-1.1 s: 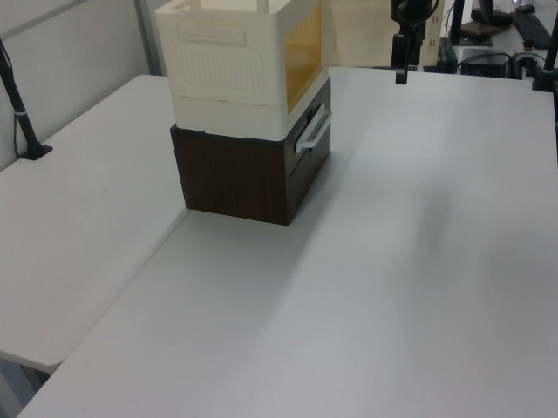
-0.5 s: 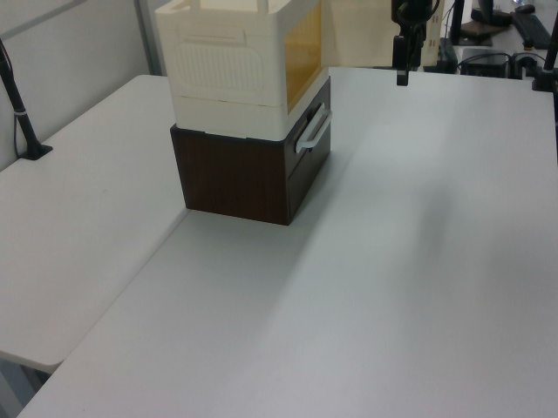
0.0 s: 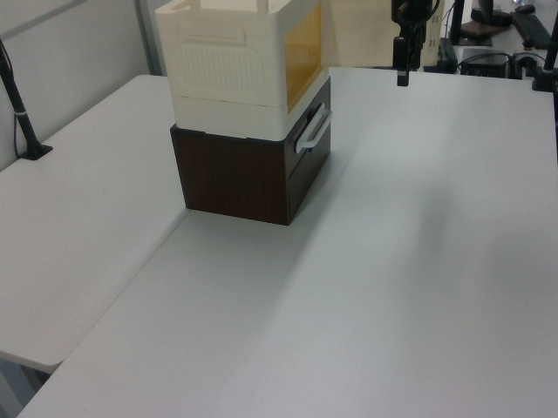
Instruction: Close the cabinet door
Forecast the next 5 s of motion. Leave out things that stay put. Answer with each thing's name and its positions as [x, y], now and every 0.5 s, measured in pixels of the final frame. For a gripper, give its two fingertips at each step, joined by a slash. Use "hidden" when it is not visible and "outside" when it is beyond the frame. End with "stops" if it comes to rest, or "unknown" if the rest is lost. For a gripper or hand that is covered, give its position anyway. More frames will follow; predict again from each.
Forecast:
cream plastic cabinet door: [385, 30] [385, 30] [385, 30] [385, 30] [385, 30] [385, 30] [385, 30] [373, 41] [342, 50] [304, 53] [304, 53]
gripper: [415, 67]/[404, 84] [410, 80]/[408, 82] [407, 74]/[407, 74] [400, 27]/[400, 27] outside outside outside [394, 6]/[394, 6] [377, 17]/[377, 17] [367, 23]/[367, 23] [364, 52]/[364, 52]

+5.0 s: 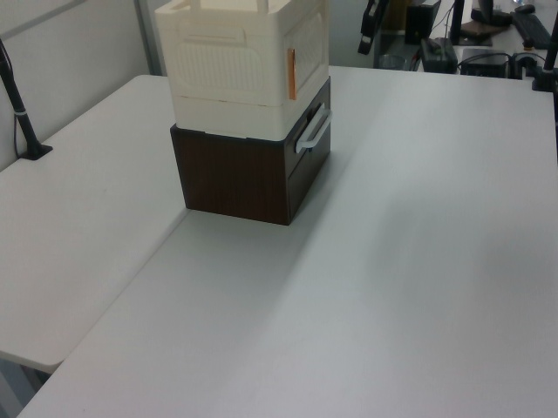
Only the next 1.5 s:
gripper: [363, 52]/[363, 52] [400, 67]/[399, 69] [412, 60]/[407, 78] [404, 59]/[392, 78]

